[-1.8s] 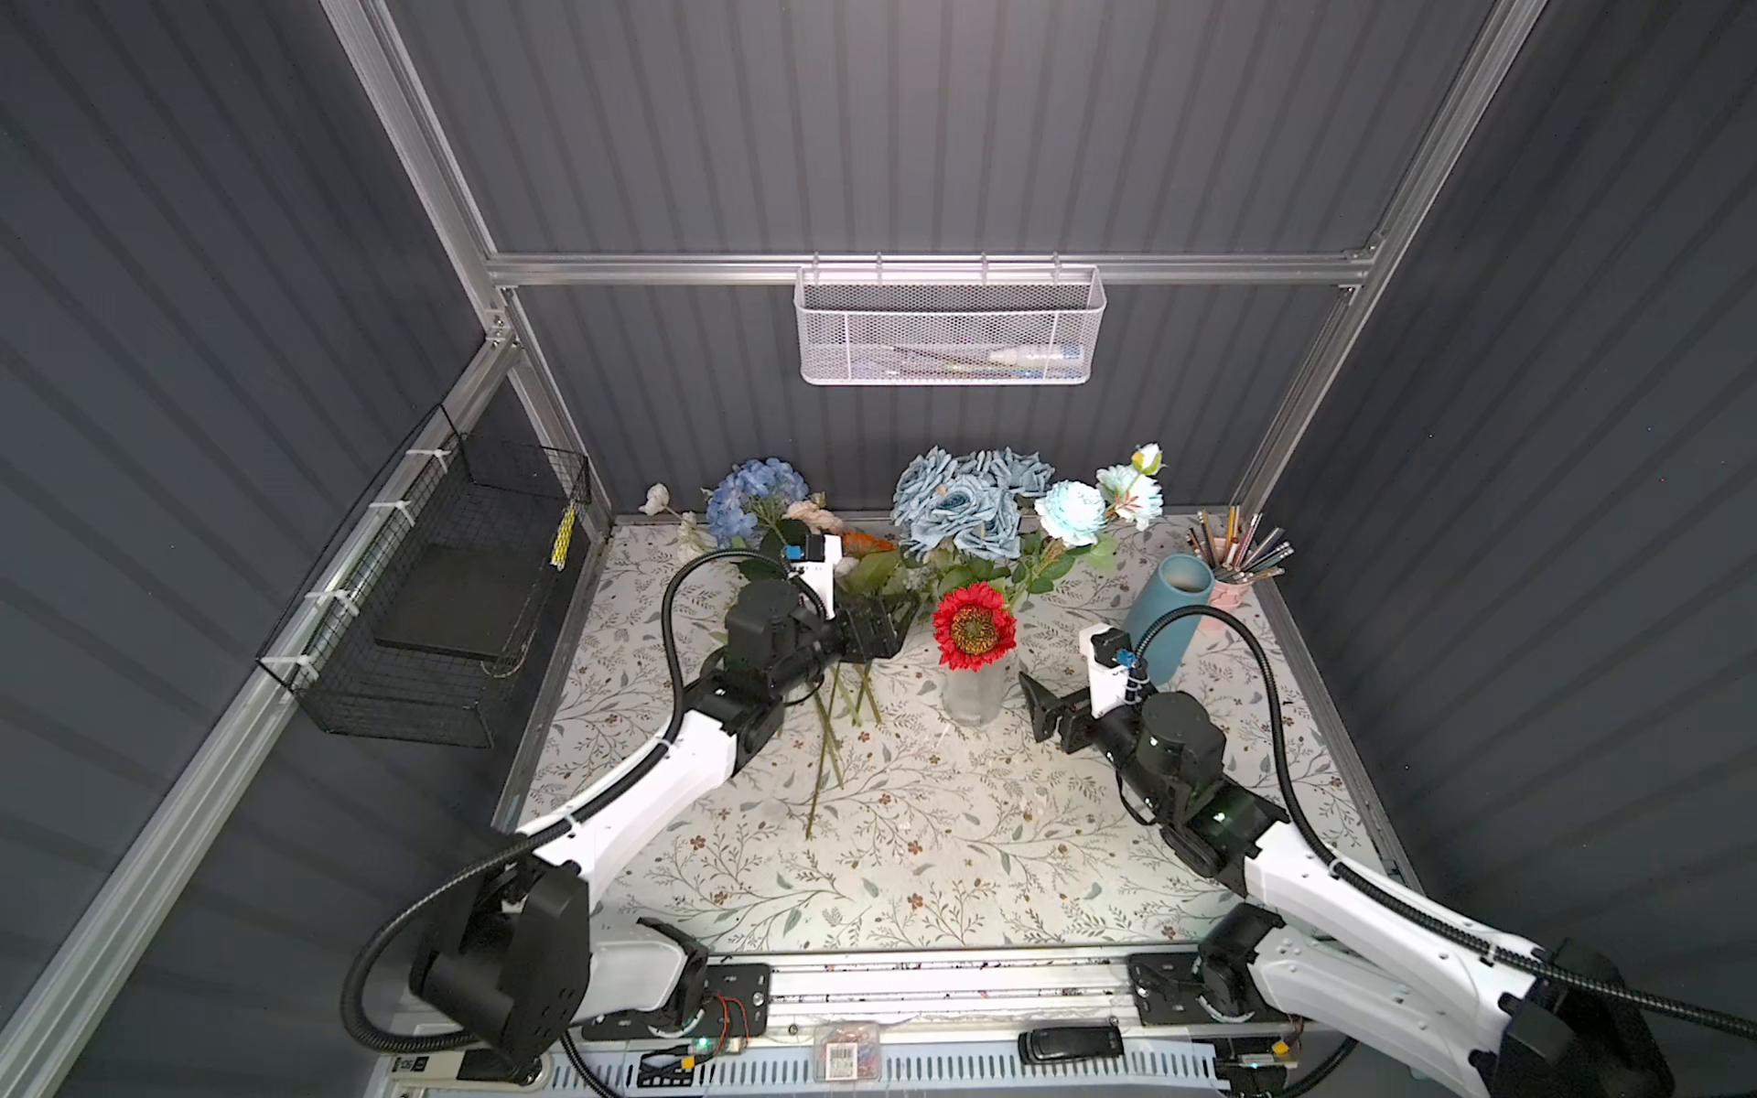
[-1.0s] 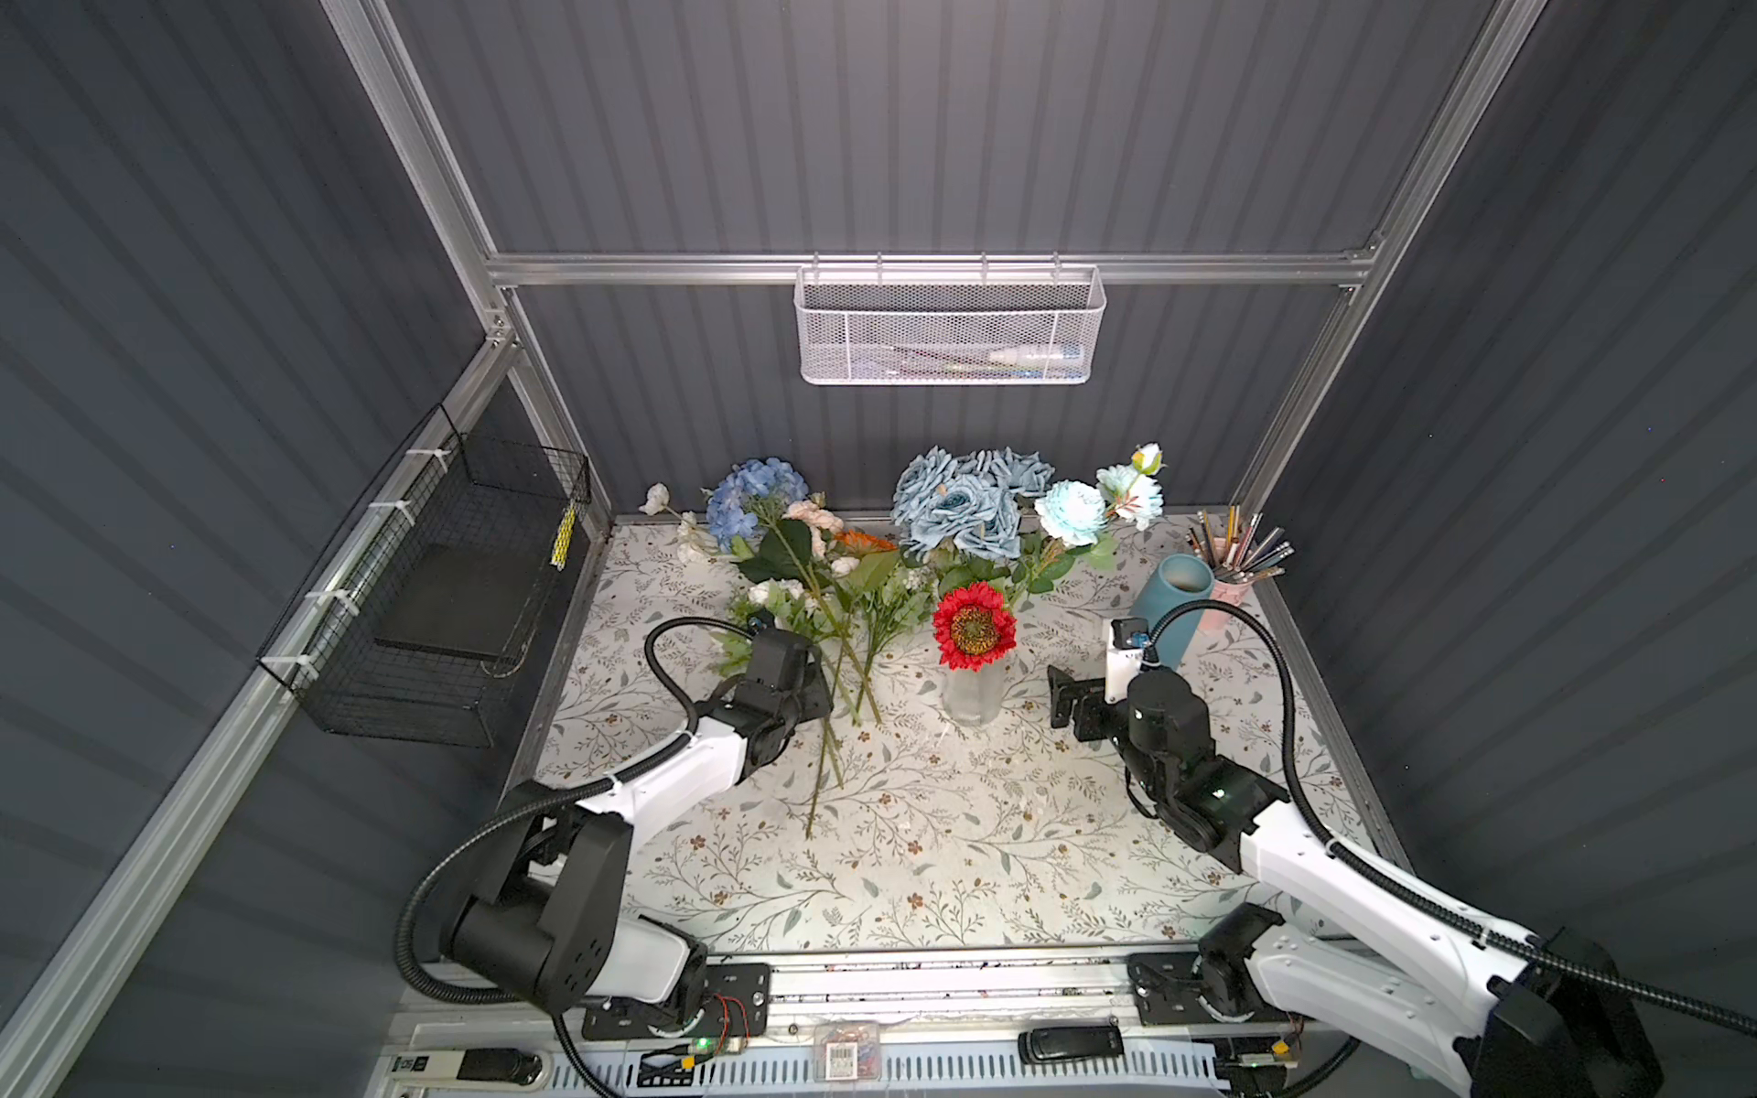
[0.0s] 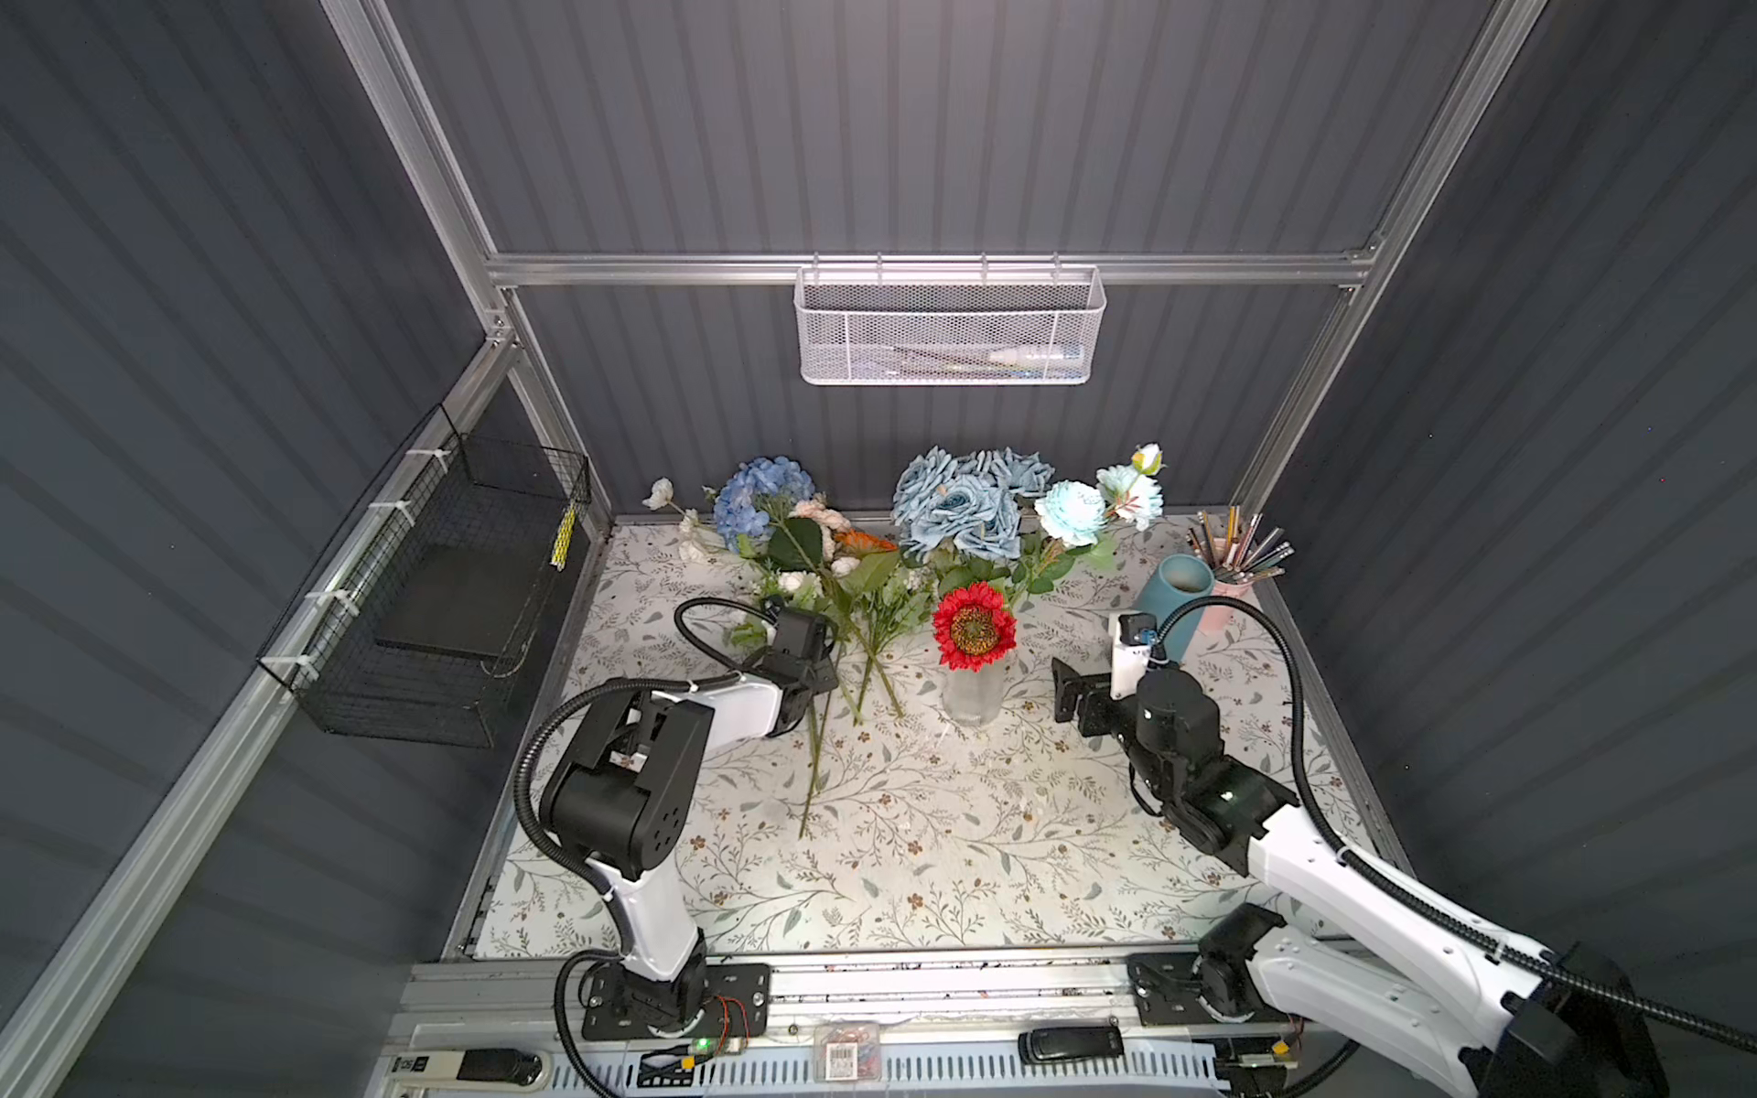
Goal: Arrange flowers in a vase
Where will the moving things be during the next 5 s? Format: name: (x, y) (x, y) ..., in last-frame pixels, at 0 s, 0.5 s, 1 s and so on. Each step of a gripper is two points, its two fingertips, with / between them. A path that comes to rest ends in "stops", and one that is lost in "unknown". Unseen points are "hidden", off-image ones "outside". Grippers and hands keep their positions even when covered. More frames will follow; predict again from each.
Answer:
pink and white bouquet: (799, 615) (797, 616) (796, 617) (795, 611) (803, 591) (811, 577) (802, 575) (743, 579) (773, 566) (789, 550) (809, 547)
robot's left gripper: (803, 664)/(806, 662) (786, 666)/(791, 665) (779, 682)/(787, 681) (780, 678)/(781, 678) (776, 627)/(777, 626) (811, 603)/(812, 603) (788, 616)/(789, 616) (741, 633)/(741, 632) (777, 624)/(778, 624) (762, 602)/(762, 602) (803, 612)/(804, 612)
robot's right gripper: (1056, 660)/(1125, 651) (1055, 657)/(1125, 648) (1051, 648)/(1120, 639) (1051, 648)/(1120, 638) (1060, 636)/(1131, 626) (1064, 634)/(1135, 625) (1069, 634)/(1141, 623) (1068, 634)/(1139, 623) (1060, 630)/(1130, 618) stops

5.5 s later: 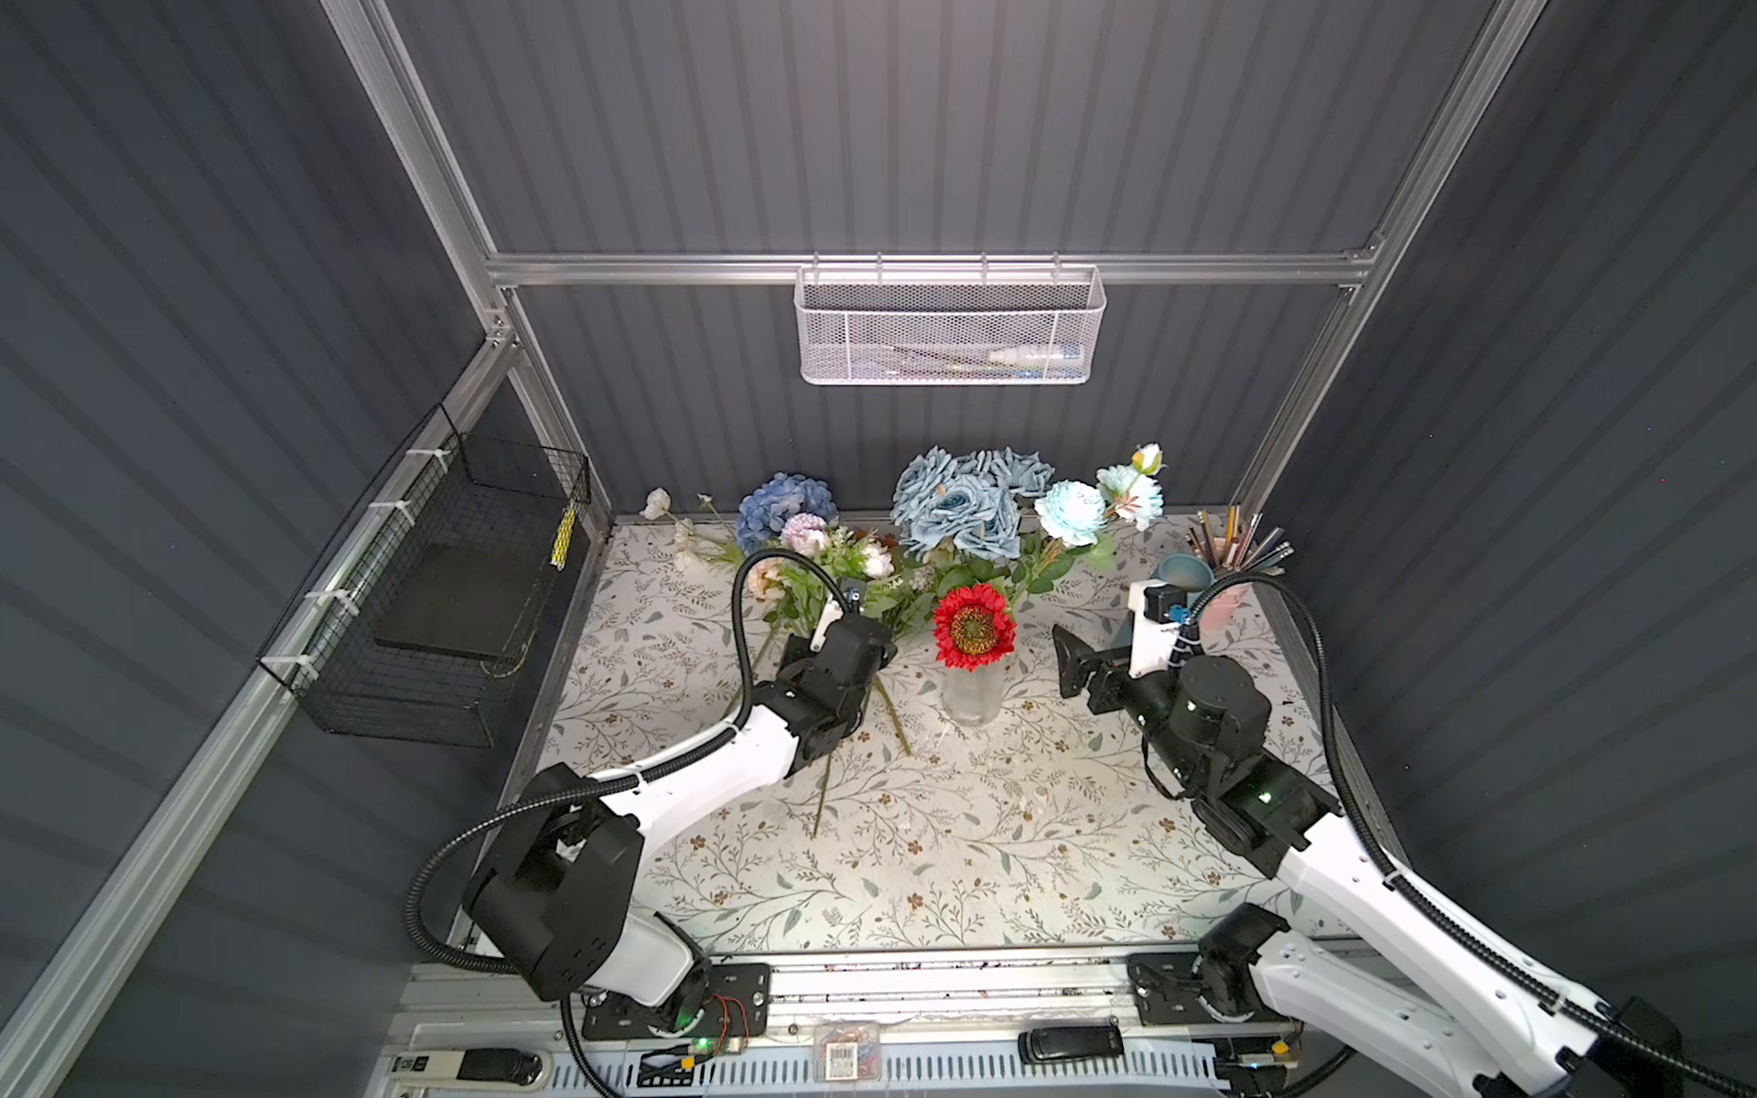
pink and white bouquet: (815, 579) (825, 603) (831, 611) (820, 653) (814, 659) (810, 659) (809, 627) (813, 558) (817, 490) (885, 474) (960, 485)
robot's left gripper: (818, 635)/(819, 635) (793, 671)/(841, 685) (760, 620)/(833, 623) (751, 644)/(820, 639) (725, 682)/(778, 666) (761, 755)/(803, 747) (791, 746)/(793, 746) (770, 674)/(772, 674) (810, 605)/(812, 606) (902, 584)/(904, 585) (948, 615)/(949, 616)
robot's right gripper: (1057, 627)/(1127, 614) (1058, 627)/(1128, 613) (1053, 630)/(1121, 615) (1038, 641)/(1090, 618) (900, 753)/(939, 719) (865, 735)/(913, 704) (865, 723)/(918, 692) (869, 715)/(923, 682) (892, 673)/(947, 638) (934, 603)/(975, 570) (914, 588)/(941, 562)

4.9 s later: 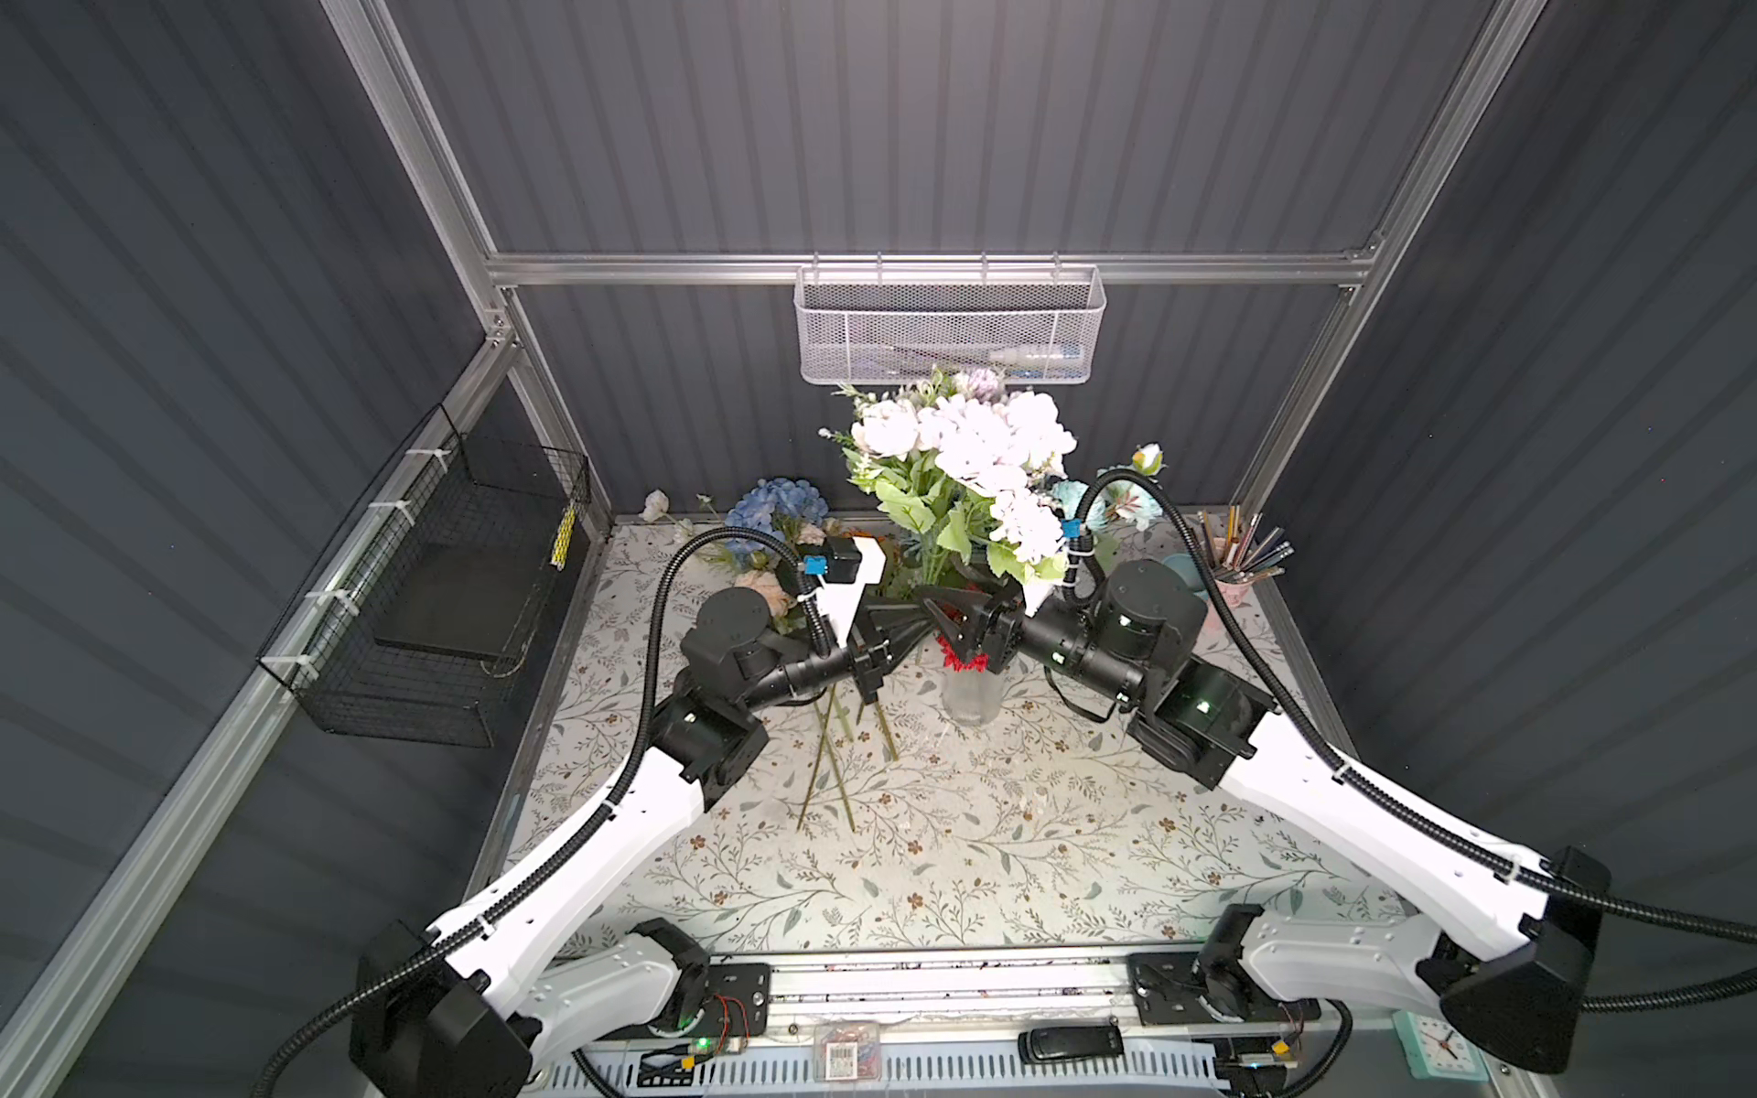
pink and white bouquet: (958, 483) (966, 491) (1123, 505) (1147, 555) (1138, 560) (1117, 565) (1084, 563) (1049, 574) (1046, 586) (1043, 579) (1021, 584)
red flower: (975, 629) (975, 629) (975, 629) (974, 628) (971, 623) (950, 612) (944, 609) (942, 604) stops
robot's left gripper: (942, 609)/(944, 611) (942, 607)/(954, 626) (837, 617)/(902, 644) (907, 677)/(966, 703) (950, 623)/(1012, 652) (908, 588)/(979, 608) (899, 584)/(971, 602) stops
robot's right gripper: (916, 591)/(951, 559) (921, 578)/(922, 577) (1032, 571)/(1034, 569) (1085, 608)/(1087, 607) (1064, 600)/(1066, 599) (1037, 587)/(1039, 586) (1011, 586)/(1013, 585) (992, 607)/(994, 606) (985, 638)/(1020, 619) (1004, 611)/(1033, 596) (1003, 605)/(1004, 605)

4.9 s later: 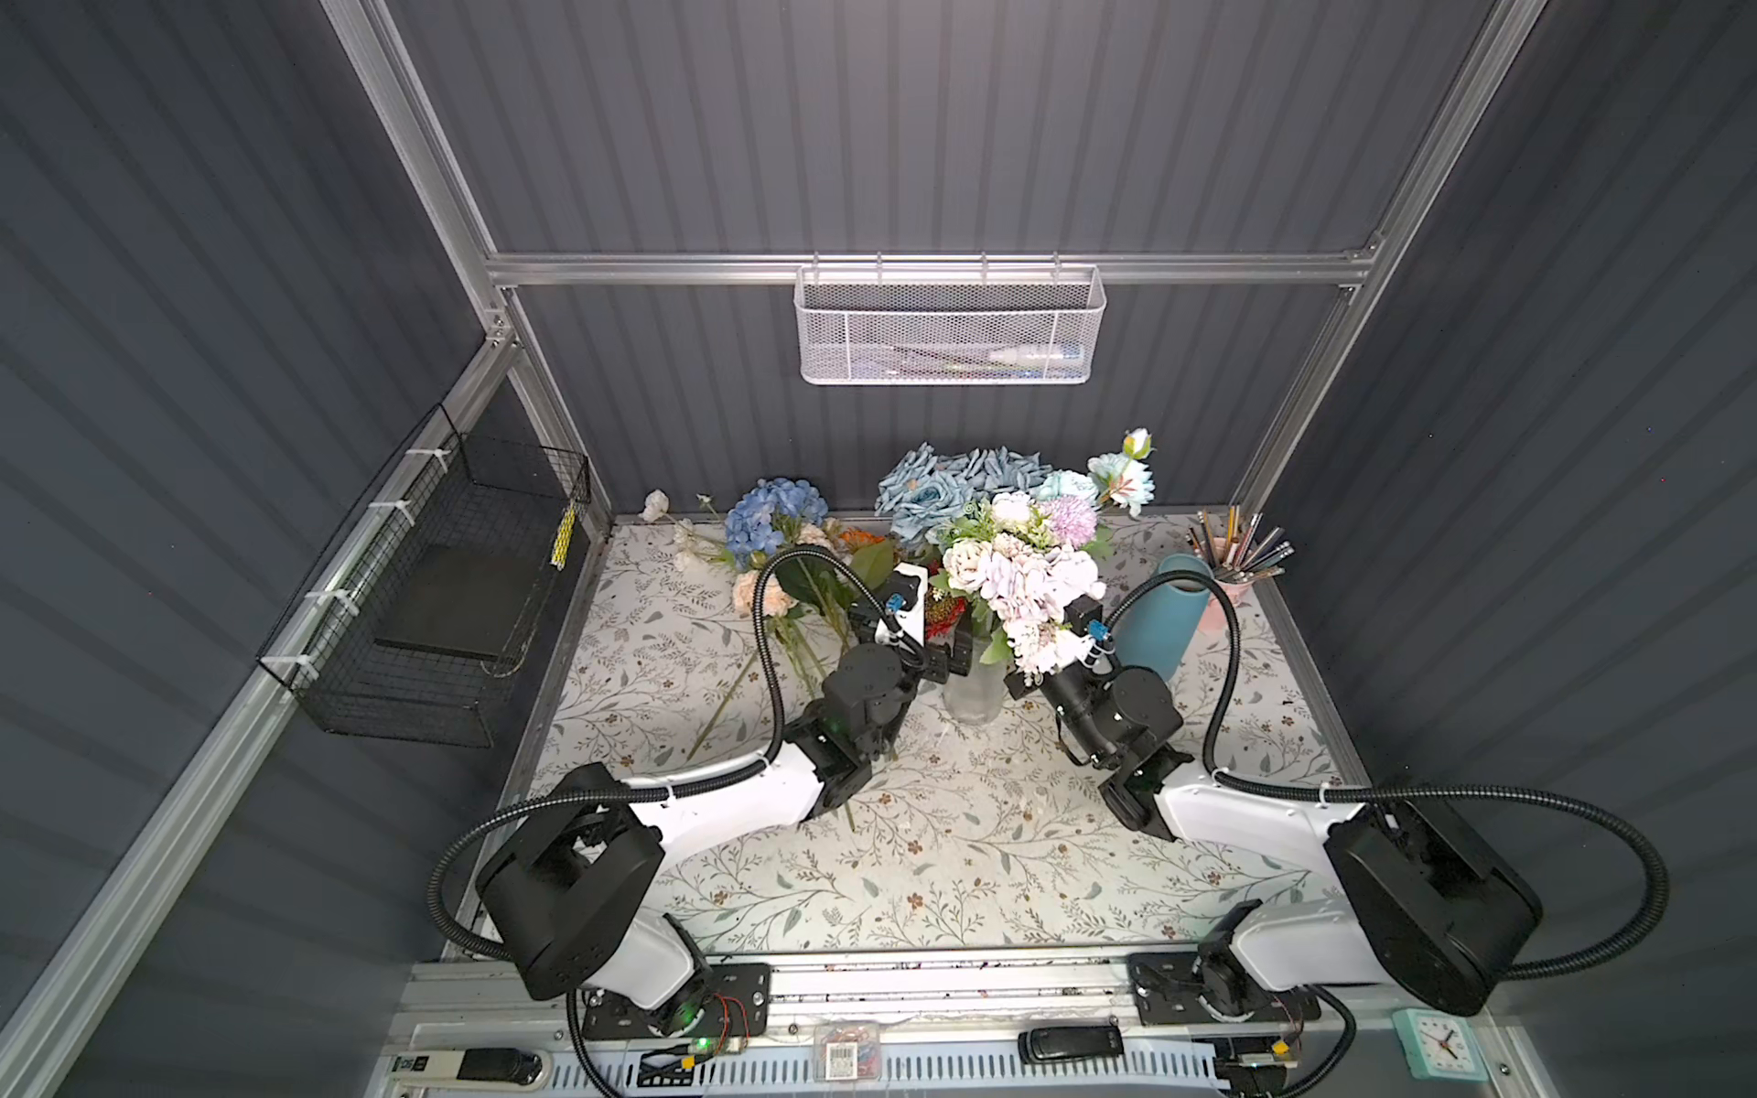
pink and white bouquet: (1021, 579) (1019, 601) (1023, 614) (1022, 620) (1015, 620) (1005, 620) stops
robot's left gripper: (892, 579)/(965, 596) (890, 581)/(963, 599) (889, 586)/(961, 604) (878, 597)/(950, 614) (823, 659)/(895, 666) (808, 663)/(877, 663) (692, 654)/(761, 628) (685, 675)/(748, 644) (726, 666)/(779, 650) (806, 663)/(840, 664) (816, 671)/(843, 673)
robot's right gripper: (1004, 603)/(1004, 603) (999, 629)/(999, 628) (996, 659)/(1020, 648) (998, 697)/(1054, 671) (967, 687)/(1020, 662) (947, 643)/(1002, 620) (952, 630)/(993, 613) (948, 635)/(998, 614) (957, 661)/(1012, 635) (998, 679)/(1058, 655) (1032, 681)/(1095, 668)

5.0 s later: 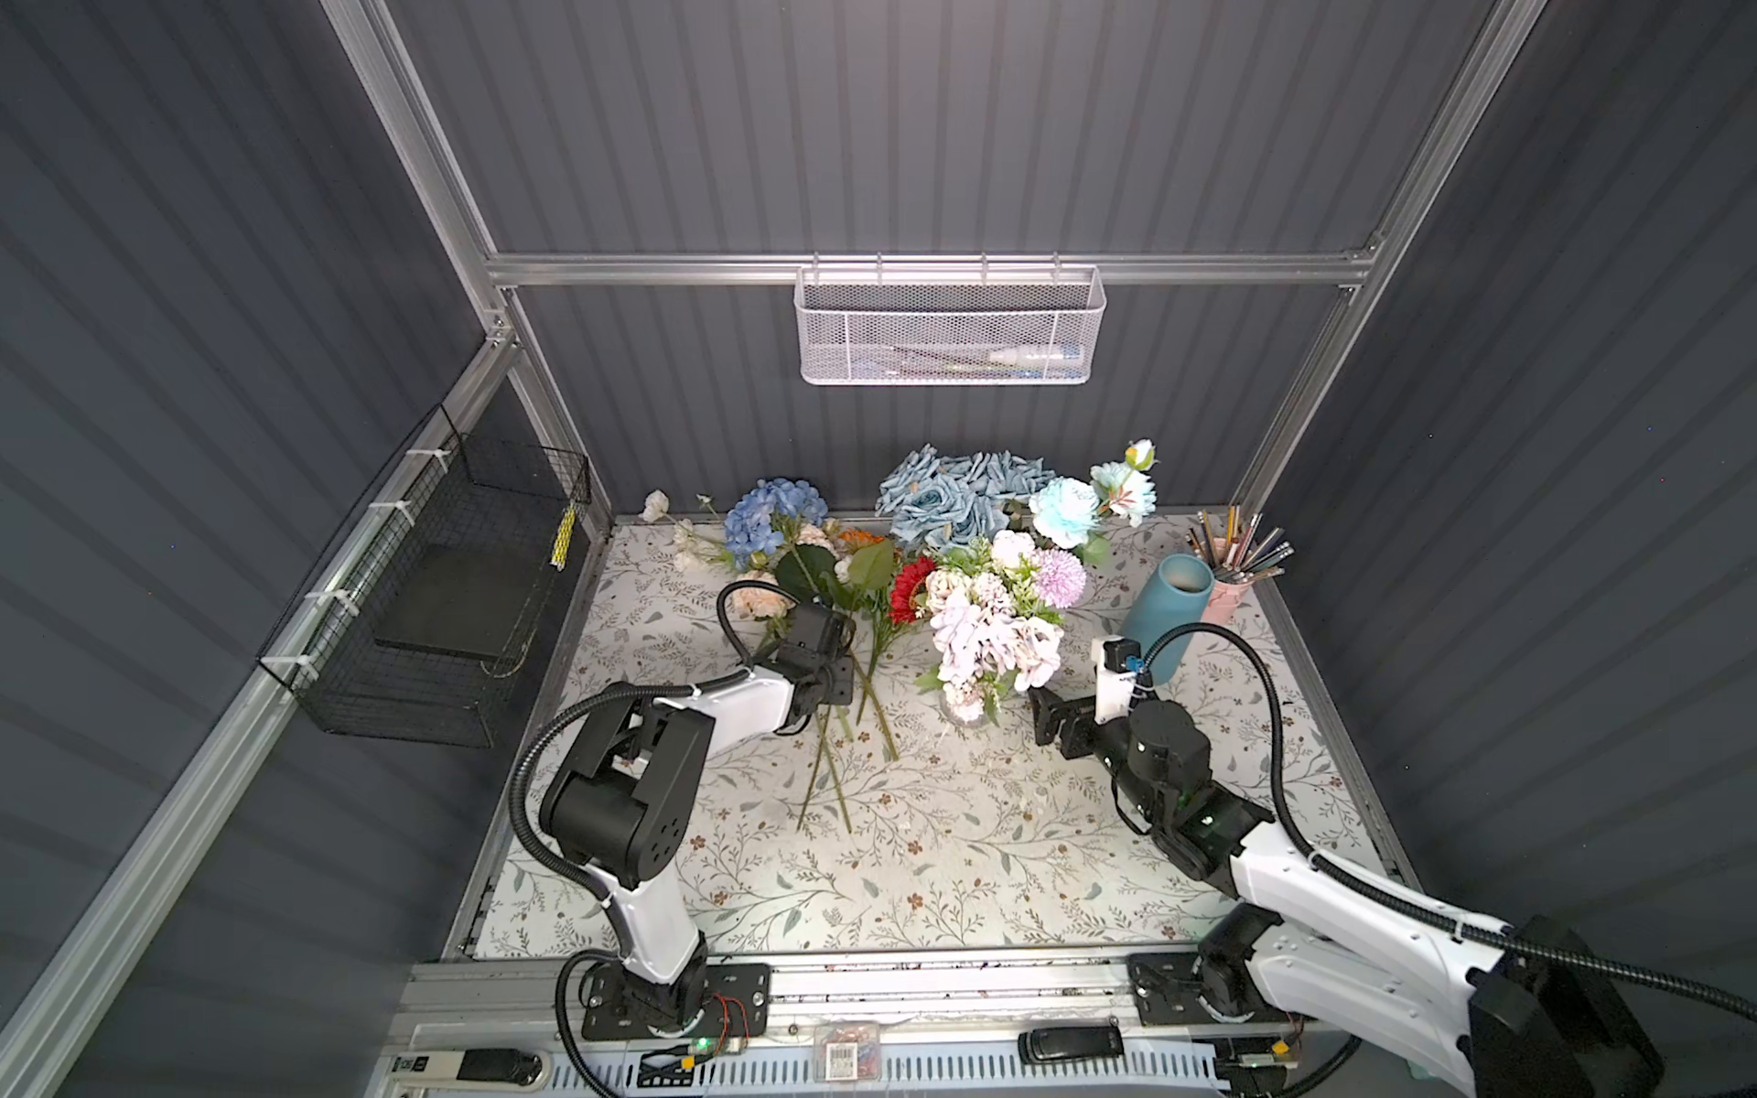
orange sunflower: (851, 607) (844, 584) (821, 513) (830, 461) (837, 420) (886, 425) (900, 444) (1057, 440) (1157, 451) (1154, 456) (1157, 467)
robot's left gripper: (816, 670)/(844, 673) (839, 669)/(840, 669) (823, 602)/(824, 602) (841, 560)/(842, 560) (884, 552)/(885, 553) (929, 569)/(929, 570) (952, 585)/(957, 597) (853, 557)/(912, 597) (844, 678)/(907, 701) (930, 679)/(993, 711) (939, 607)/(1009, 636)
robot's right gripper: (1032, 681)/(1094, 668) (1037, 678)/(1101, 665) (1060, 649)/(1128, 636) (1059, 608)/(1119, 579) (919, 657)/(957, 606) (897, 650)/(923, 612) (906, 632)/(907, 631) (977, 635)/(978, 634) (1101, 634)/(1102, 634) (1101, 622)/(1102, 622) (1089, 615)/(1090, 615)

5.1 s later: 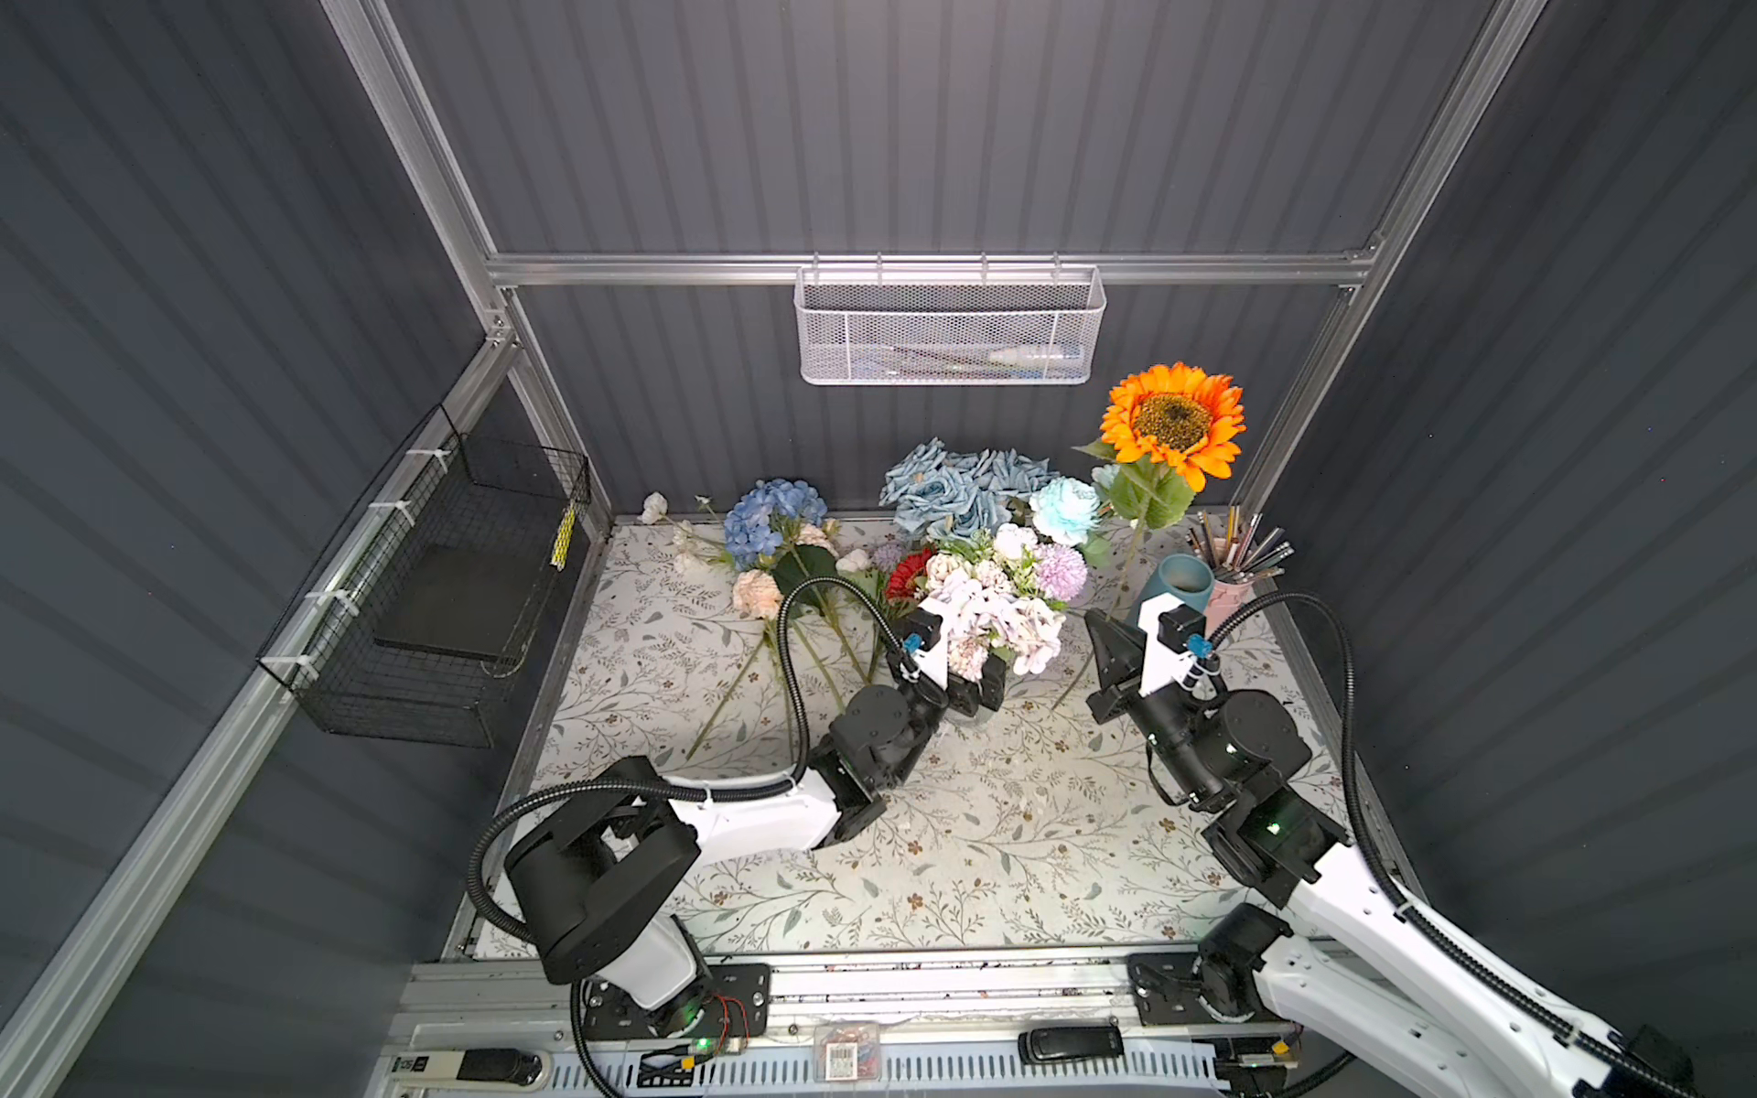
pink and white bouquet: (997, 601) (971, 591) (956, 593) (948, 592) stops
orange sunflower: (1159, 469) (1202, 475) (1200, 487) (1192, 486) (1123, 481) (1078, 498) (1088, 568) (1090, 580) (1072, 570) stops
pale blue flower stem: (1079, 519) (1086, 537) (1081, 548) (1078, 553) (1076, 554) (1076, 554) (1076, 554) (1074, 554) (1071, 548) stops
robot's left gripper: (932, 598)/(1004, 625) (897, 574)/(972, 593) (870, 577)/(945, 591) (862, 575)/(937, 588) (857, 575)/(932, 586) (853, 577)/(929, 587) (853, 578)/(929, 588) (854, 579)/(929, 589) (853, 578)/(928, 589) (852, 579)/(927, 590) (835, 587)/(910, 597)
robot's right gripper: (1089, 612)/(1090, 612) (1086, 583)/(1087, 582) (1047, 567)/(1047, 566) (1047, 558)/(1048, 558) (1014, 569)/(1014, 569) (987, 589)/(988, 588) (992, 612)/(1023, 593) (1029, 610)/(1055, 593) (1021, 596)/(1021, 596) (1001, 603)/(1009, 598) (999, 661)/(1059, 624)

